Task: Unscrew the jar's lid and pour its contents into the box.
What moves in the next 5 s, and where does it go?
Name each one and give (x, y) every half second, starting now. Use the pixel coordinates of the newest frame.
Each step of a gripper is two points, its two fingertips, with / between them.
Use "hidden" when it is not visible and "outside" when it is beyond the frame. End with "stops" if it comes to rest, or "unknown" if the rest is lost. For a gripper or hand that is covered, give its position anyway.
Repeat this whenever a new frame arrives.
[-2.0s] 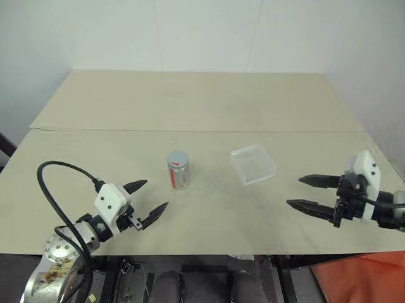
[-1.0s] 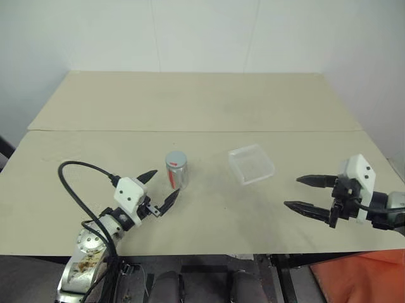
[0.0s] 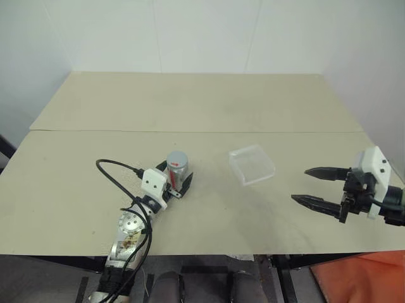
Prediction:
silver jar with red stripe: (178, 172) (177, 171) (187, 167) (200, 167) (209, 167) (210, 168) (214, 174) (218, 182) (217, 184) (217, 179) (212, 167)
gray lid with red arrow: (177, 159) (177, 158) (188, 155) (202, 156) (211, 156) (212, 157) (215, 163) (220, 171) (219, 173) (218, 169) (215, 156)
left gripper: (171, 158)/(193, 172) (171, 162)/(189, 168) (180, 159)/(198, 165) (194, 159)/(212, 167) (202, 160)/(220, 169) (203, 161)/(221, 170) (208, 166)/(226, 179) (215, 173)/(231, 189) (214, 173)/(229, 191) (212, 168)/(228, 183) (206, 158)/(225, 169)
right gripper: (304, 172)/(291, 196) (299, 166)/(284, 188) (248, 154)/(230, 170) (225, 146)/(203, 159) (215, 145)/(193, 161) (215, 145)/(196, 160) (212, 152)/(201, 169) (211, 159)/(211, 184) (212, 161)/(218, 191) (229, 154)/(225, 185) (225, 137)/(206, 160)

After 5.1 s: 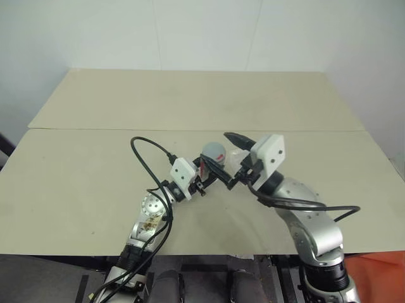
silver jar with red stripe: (211, 164) (211, 163) (211, 163) (216, 175) (218, 186) (216, 183) (217, 180) stops
gray lid with red arrow: (214, 153) (214, 151) (213, 151) (218, 164) (218, 175) (216, 172) (218, 169) stops
left gripper: (205, 155)/(224, 166) (205, 155)/(224, 165) (205, 155)/(224, 165) (211, 166)/(227, 181) (215, 175)/(231, 192) (213, 173)/(228, 191) (213, 170)/(228, 187) (213, 170)/(229, 187) stops
right gripper: (223, 134)/(201, 155) (219, 137)/(198, 154) (216, 139)/(199, 152) (213, 150)/(204, 173) (206, 164)/(213, 189) (205, 158)/(211, 186) (209, 149)/(207, 181) (212, 149)/(207, 179) (217, 148)/(210, 177) (228, 146)/(221, 174) (224, 147)/(217, 177)

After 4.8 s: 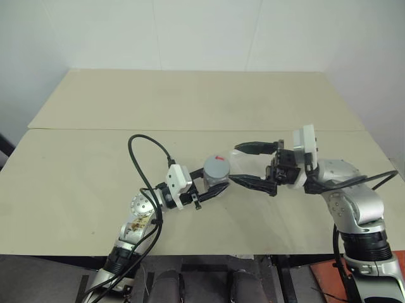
gray lid with red arrow: (216, 167) (218, 167) (219, 167) (220, 169) (221, 171) stops
right gripper: (234, 147)/(228, 176) (209, 147)/(202, 178) (212, 147)/(203, 177) (228, 149)/(219, 178) (244, 151)/(235, 180) (219, 151)/(211, 182) (217, 151)/(209, 181) (226, 154)/(219, 183) (234, 154)/(227, 184) (233, 160)/(227, 190) (219, 158)/(213, 187)

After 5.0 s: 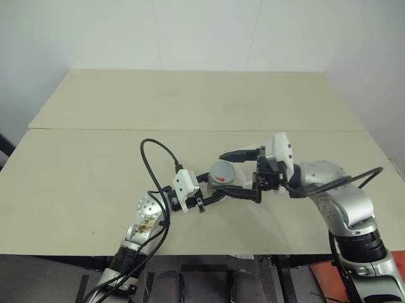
silver jar with red stripe: (220, 182) (220, 182) (220, 181) (221, 182) (221, 179) (219, 171) (224, 156) (243, 134) (254, 131) (256, 132) (237, 115)
gray lid with red arrow: (222, 173) (222, 173) (221, 171) (229, 160) (277, 169) (301, 191) (302, 203) (306, 205) stops
brown almond: hidden hidden hidden hidden hidden hidden hidden hidden hidden (252, 169) (259, 173)
left gripper: (216, 172)/(232, 189) (216, 172)/(232, 189) (215, 171)/(231, 188) (216, 172)/(232, 188) (217, 169)/(234, 185) (215, 160)/(232, 175) (221, 148)/(234, 156) (243, 130)/(245, 126) (260, 126)/(261, 124) (265, 126)/(269, 129) (234, 109)/(245, 118)
right gripper: (219, 158)/(213, 187) (218, 157)/(211, 185) (216, 158)/(211, 181) (225, 148)/(217, 167) (278, 159)/(264, 170) (304, 184)/(286, 193) (308, 193)/(286, 204) (306, 192)/(282, 204) (306, 186)/(280, 200) (305, 182)/(279, 197) (302, 179)/(276, 193)

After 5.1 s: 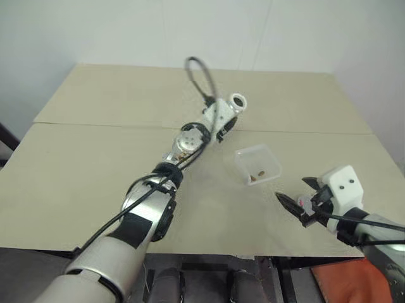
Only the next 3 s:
silver jar with red stripe: (233, 110) (202, 145) (204, 149) (203, 151) stops
gray lid with red arrow: (307, 206) (304, 203) (304, 203) (304, 203) (304, 203) (302, 203) (299, 202)
left gripper: (227, 105)/(239, 115) (196, 141)/(213, 145) (192, 151)/(209, 158) (185, 160)/(203, 172) (178, 169)/(197, 186) (146, 161)/(168, 182) (115, 152)/(141, 174)
right gripper: (302, 179)/(275, 193) (289, 170)/(265, 184) (288, 165)/(264, 179) (291, 162)/(267, 177) (294, 160)/(270, 175) (312, 167)/(294, 190) (327, 164)/(313, 191)

